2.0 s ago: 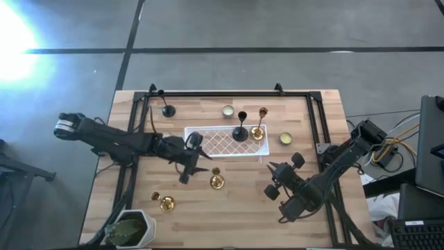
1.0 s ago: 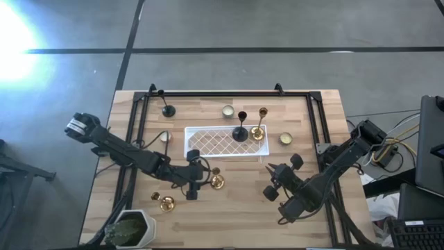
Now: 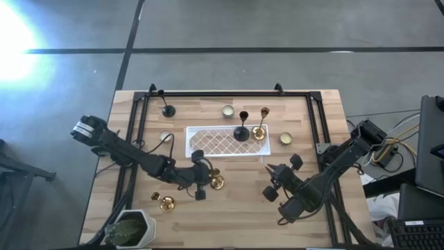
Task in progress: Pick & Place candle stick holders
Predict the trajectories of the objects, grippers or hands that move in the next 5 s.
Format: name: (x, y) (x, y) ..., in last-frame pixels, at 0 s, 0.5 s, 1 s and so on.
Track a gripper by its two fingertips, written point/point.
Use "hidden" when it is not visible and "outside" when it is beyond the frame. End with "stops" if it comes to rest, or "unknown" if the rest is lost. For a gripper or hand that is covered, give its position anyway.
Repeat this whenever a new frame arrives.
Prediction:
gold candlestick holder: (217, 178) (212, 178) (209, 164) (214, 137) (220, 128) (223, 127) (225, 127) stops
robot's left gripper: (220, 175)/(220, 176) (217, 177)/(217, 177) (210, 162)/(210, 163) (213, 123)/(213, 123) (224, 120)/(224, 120) (226, 116)/(226, 117) (229, 118)/(229, 118) stops

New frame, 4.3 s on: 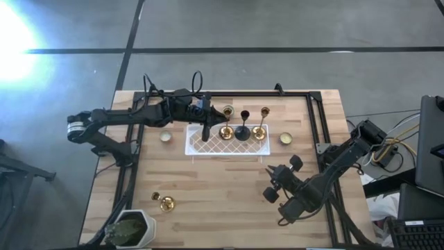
robot's left gripper: (229, 117)/(229, 117) (229, 115)/(229, 118) (227, 115)/(227, 119) (208, 111)/(209, 120) (164, 98)/(170, 105) (157, 109)/(164, 114) (161, 110)/(168, 113) (162, 105)/(169, 107) (163, 100)/(169, 101) (169, 100)/(169, 100) (172, 100)/(172, 100)

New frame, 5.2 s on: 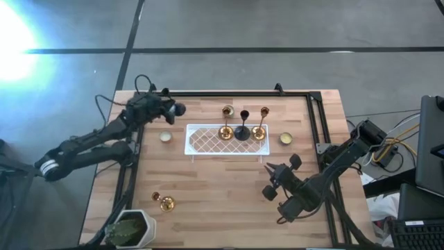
black candlestick holder: (174, 103) (182, 113) (191, 122) (202, 126) (208, 127) (210, 126) (210, 126) (208, 125) (208, 124) stops
robot's left gripper: (174, 99)/(174, 99) (174, 94)/(174, 94) (194, 121)/(194, 121) (205, 123)/(205, 123) (211, 123)/(211, 124) (213, 122)/(213, 123) (212, 123)/(212, 123) (208, 120)/(208, 120) (211, 121)/(211, 121) (211, 121)/(211, 121) (211, 116)/(211, 118)

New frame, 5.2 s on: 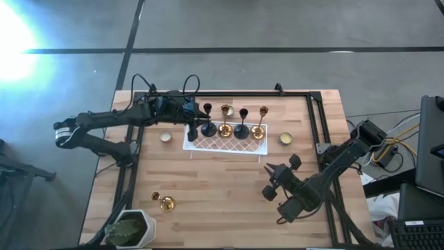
robot's left gripper: (211, 116)/(211, 119) (209, 114)/(211, 123) (197, 113)/(199, 123) (173, 126)/(173, 136) (160, 156)/(156, 165) (157, 183)/(153, 189) (155, 191)/(150, 197) (161, 196)/(155, 202) (163, 200)/(157, 206) (164, 202)/(159, 207) (168, 200)/(168, 200)

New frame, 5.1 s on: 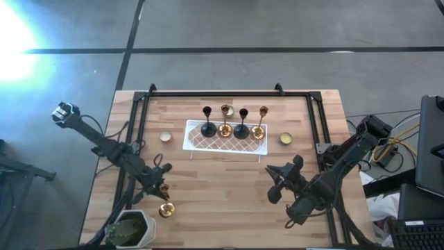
gold candlestick holder: (166, 202) (181, 159) (191, 131) (193, 125) stops
robot's left gripper: (169, 199)/(169, 200) (181, 155)/(181, 155) (193, 122)/(193, 123) (195, 119)/(195, 119) (194, 116)/(194, 117) (195, 119)/(195, 119) (195, 120)/(195, 120) (194, 118)/(194, 118) (196, 118)/(196, 118) (195, 116)/(196, 120) (192, 113)/(194, 122)

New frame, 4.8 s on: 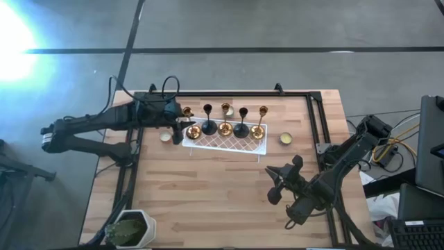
robot's left gripper: (194, 114)/(195, 120) (190, 116)/(192, 127) (176, 116)/(177, 126) (171, 126)/(173, 136) (167, 137)/(170, 145) (160, 140)/(163, 149) (161, 136)/(164, 148) (161, 135)/(163, 149) (152, 138)/(158, 150) (157, 134)/(165, 142) (157, 131)/(167, 137)

